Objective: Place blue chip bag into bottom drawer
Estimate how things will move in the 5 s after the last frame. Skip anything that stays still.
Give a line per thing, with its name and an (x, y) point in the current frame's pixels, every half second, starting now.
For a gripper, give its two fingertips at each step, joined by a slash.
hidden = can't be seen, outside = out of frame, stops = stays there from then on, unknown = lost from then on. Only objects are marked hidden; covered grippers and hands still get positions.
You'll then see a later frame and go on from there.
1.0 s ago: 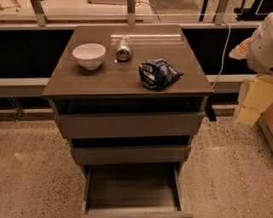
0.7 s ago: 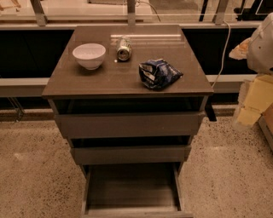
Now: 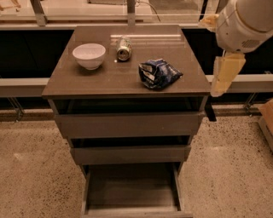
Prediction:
blue chip bag: (159, 74) (159, 74) (159, 74) (159, 74) (159, 75) (160, 76) (163, 77) (182, 70) (196, 86) (195, 119) (192, 136)
robot gripper: (215, 95)/(199, 24) (194, 76)/(170, 13) (176, 78)/(151, 24) (166, 86)/(142, 41) (159, 88)/(142, 56) (154, 86)/(145, 66) (156, 80)/(151, 69) (175, 70)/(172, 58) (192, 82)/(192, 70) (192, 112)/(195, 102) (190, 128)/(194, 120)

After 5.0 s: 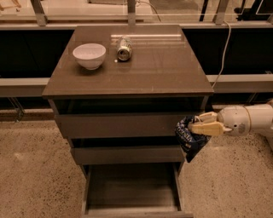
blue chip bag: (192, 136) (191, 138) (180, 145) (166, 162) (160, 171) (161, 172) (161, 175) (162, 176) (163, 177) (162, 180) (160, 182)
robot gripper: (190, 128)/(194, 120) (189, 129)/(193, 121) (179, 136)/(183, 129) (168, 155)/(172, 150) (163, 166)/(166, 161) (163, 167)/(166, 161) (163, 169)/(165, 164) (163, 171)/(166, 165) (164, 172)/(167, 166) (162, 175)/(164, 169) (160, 178)/(161, 169)

